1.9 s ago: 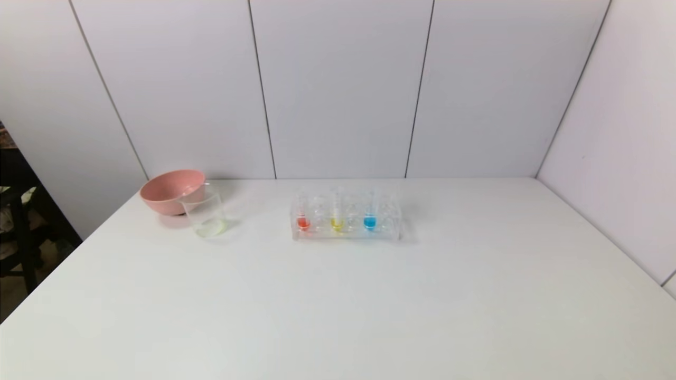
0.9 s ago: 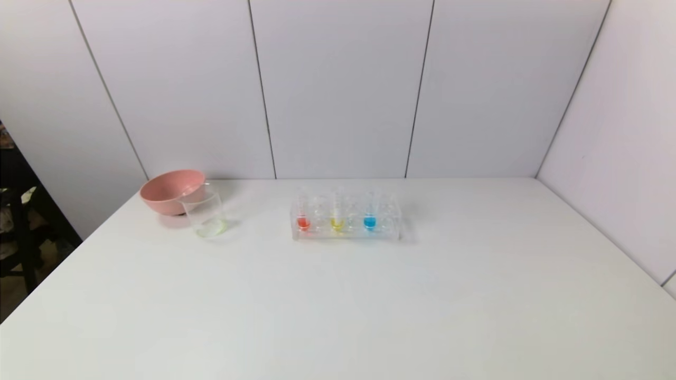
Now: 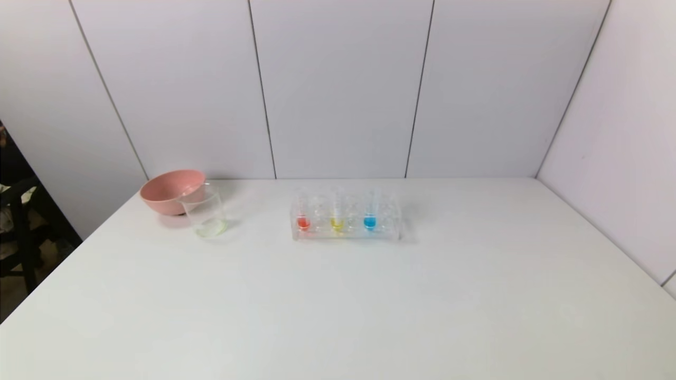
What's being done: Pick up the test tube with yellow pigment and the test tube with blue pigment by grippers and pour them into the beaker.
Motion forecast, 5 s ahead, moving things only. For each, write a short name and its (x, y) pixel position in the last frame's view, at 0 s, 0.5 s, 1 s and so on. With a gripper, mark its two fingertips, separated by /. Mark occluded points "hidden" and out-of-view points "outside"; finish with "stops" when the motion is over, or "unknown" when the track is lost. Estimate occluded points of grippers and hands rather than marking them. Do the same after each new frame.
robot's left gripper: outside outside outside outside outside/(31, 210) (137, 149)/(198, 149) (236, 167)/(294, 167) (283, 189)/(338, 190) (305, 199)/(358, 200) stops

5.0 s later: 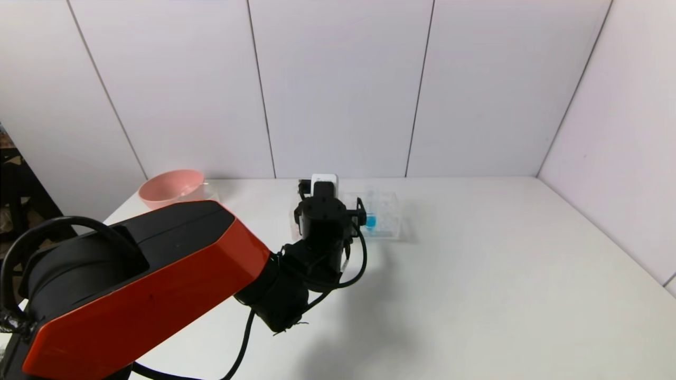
robot's left gripper: (309, 197)/(356, 196) (313, 194)/(358, 192) (313, 190)/(357, 188) (313, 189)/(353, 187) (313, 190)/(351, 188) (320, 193)/(345, 191) (327, 194)/(338, 194) (327, 194)/(338, 193) (326, 190)/(337, 189) (325, 181)/(337, 180) (327, 171)/(340, 170)

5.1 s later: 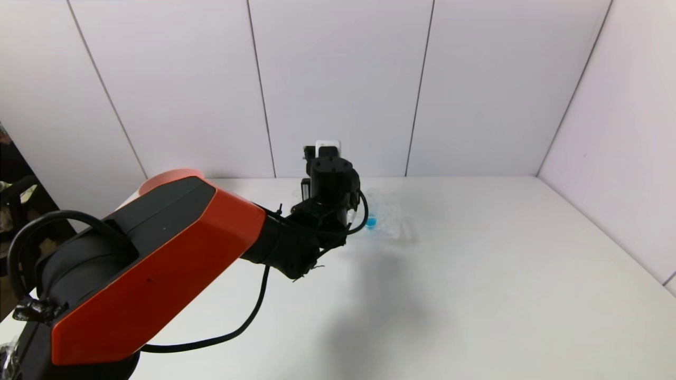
test tube with yellow liquid: hidden hidden hidden (258, 131) (188, 126) (127, 128) (117, 136) (118, 145) (124, 152) (136, 160) (143, 165)
robot's left gripper: (326, 169)/(339, 169) (330, 155)/(344, 154) (310, 137)/(325, 136) (255, 111)/(271, 110) (184, 106)/(200, 105) (124, 108)/(139, 107) (116, 117)/(130, 115) (118, 127)/(132, 125) (127, 132)/(141, 131) (139, 143)/(152, 142) (146, 152)/(159, 152)

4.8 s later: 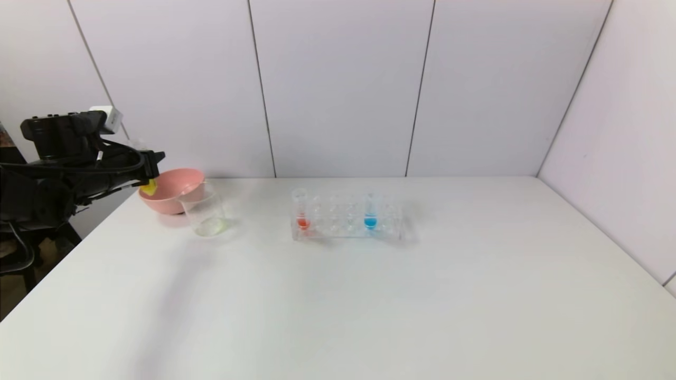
test tube with yellow liquid: (143, 166) (143, 164) (143, 164) (142, 165) (134, 158) (134, 157) (134, 153) (137, 152) (137, 159) (138, 165) (141, 166)
robot's left gripper: (145, 151)/(158, 150) (144, 147)/(157, 147) (144, 147)/(156, 147) (143, 147)/(156, 148) (140, 142)/(151, 146) (148, 141)/(157, 147) (148, 141)/(155, 150) (155, 139)/(160, 150) (158, 151)/(161, 163) (162, 158)/(163, 170) (165, 157)/(166, 169)

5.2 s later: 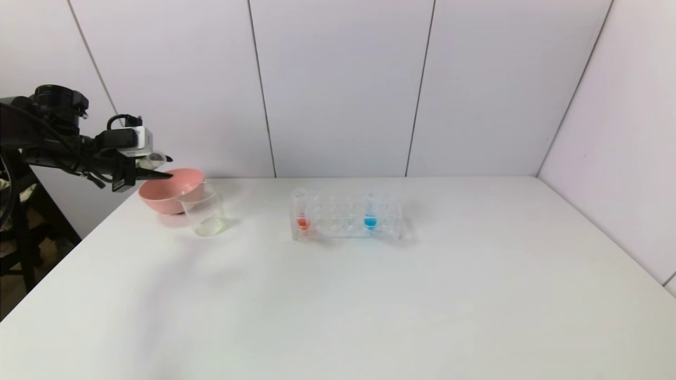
test tube with yellow liquid: (143, 166) (146, 167) (152, 168) (154, 169) (156, 170) (153, 171) (150, 176) (148, 179) stops
robot's left gripper: (166, 158)/(167, 171) (168, 160)/(169, 172) (172, 160)/(172, 172) (175, 162)/(174, 174) (177, 162)/(176, 174) (172, 164)/(172, 176) (170, 171)/(169, 183) (166, 177)/(165, 188) (164, 180)/(163, 191) stops

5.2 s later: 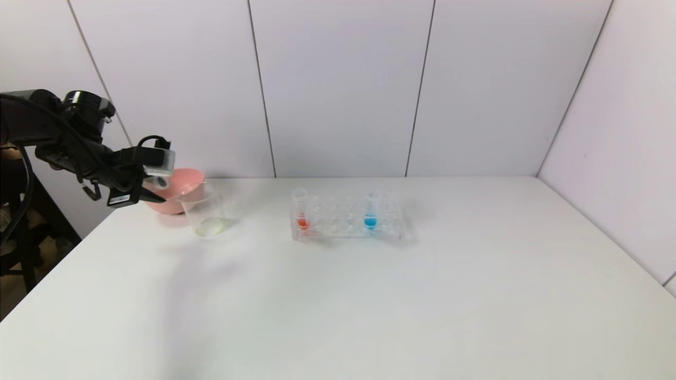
test tube with yellow liquid: (146, 183) (148, 186) (150, 187) (153, 188) (156, 190) (158, 192) (159, 192) (161, 191) stops

